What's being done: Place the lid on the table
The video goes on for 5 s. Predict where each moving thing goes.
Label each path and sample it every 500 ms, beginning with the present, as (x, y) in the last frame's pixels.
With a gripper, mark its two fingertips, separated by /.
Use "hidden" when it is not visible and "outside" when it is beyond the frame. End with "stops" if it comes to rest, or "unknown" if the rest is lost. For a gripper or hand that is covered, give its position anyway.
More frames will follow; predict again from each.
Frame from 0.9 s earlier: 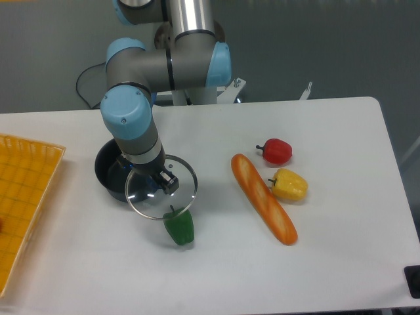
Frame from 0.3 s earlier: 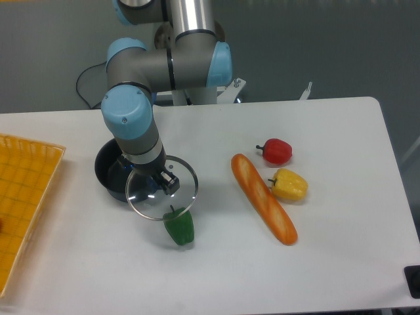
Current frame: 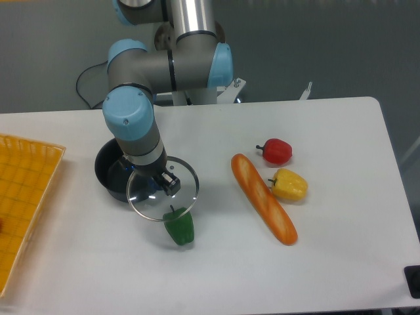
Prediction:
glass pot lid with blue knob: (163, 188) (169, 194) (197, 197) (209, 202) (220, 207) (227, 211) (228, 212) (226, 213) (220, 214) (215, 215) (214, 215)
green bell pepper: (179, 226) (179, 226) (179, 226) (179, 226) (179, 226) (179, 226) (179, 226) (179, 226) (174, 227) (169, 227) (168, 228)
gripper: (168, 191)/(151, 177) (173, 196)/(156, 183) (203, 198)/(185, 185) (224, 204)/(205, 192) (235, 207)/(216, 196) (236, 212)/(217, 201) (239, 212)/(221, 202) (233, 215)/(215, 204) (228, 215)/(209, 205) (221, 217)/(203, 206) (221, 217)/(203, 207)

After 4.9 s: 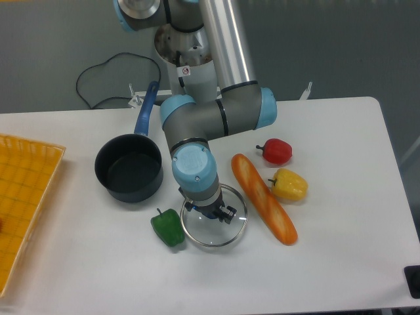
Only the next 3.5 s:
gripper: (221, 217)/(203, 207) (222, 217)/(204, 206) (223, 215)/(206, 204) (223, 216)/(205, 205) (219, 217)/(201, 206) (218, 217)/(200, 205) (219, 218)/(199, 204) (222, 220)/(195, 201)

